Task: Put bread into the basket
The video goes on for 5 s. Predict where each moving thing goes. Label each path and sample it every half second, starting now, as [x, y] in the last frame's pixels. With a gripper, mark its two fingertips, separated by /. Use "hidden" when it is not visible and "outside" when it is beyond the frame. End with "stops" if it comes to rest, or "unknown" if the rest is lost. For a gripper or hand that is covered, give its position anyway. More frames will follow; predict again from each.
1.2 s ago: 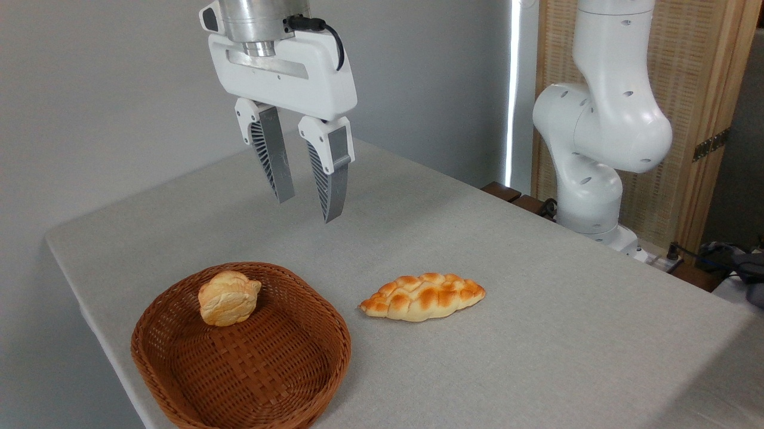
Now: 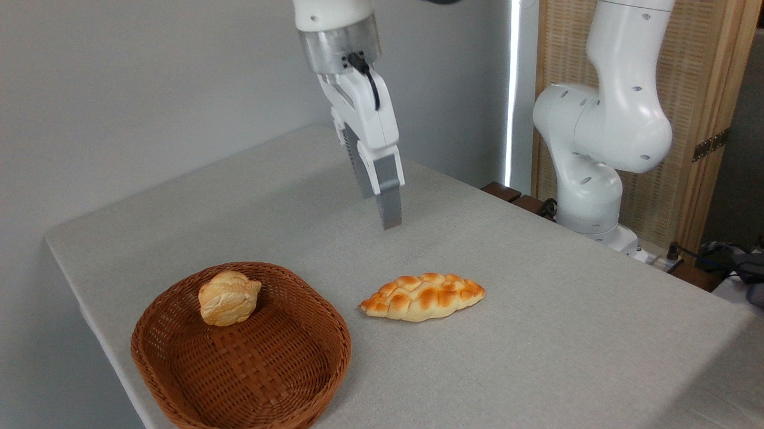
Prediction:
long braided bread: [423, 297] [423, 297] [423, 297] [423, 296] [423, 296] [419, 295] [414, 294] [350, 302] [286, 311] [236, 323] [248, 355]
white gripper with gray fingers: [370, 197]/[393, 228] [394, 229]/[416, 261] [414, 261]/[436, 293] [422, 274]/[441, 303] [430, 287]/[446, 313] [426, 285]/[440, 307] [420, 278]/[433, 299] [361, 285]/[375, 308] [302, 292]/[317, 316] [253, 296]/[271, 324] [249, 288]/[273, 330]

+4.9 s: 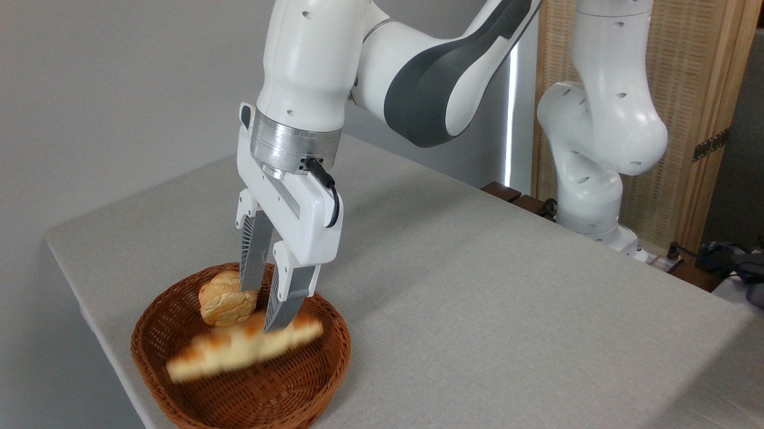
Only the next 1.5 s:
long braided bread: [245, 347] [261, 386] stops
white gripper with gray fingers: [250, 290]/[273, 330] [246, 284]/[272, 331] [259, 235]/[297, 270] [267, 206]/[312, 234]

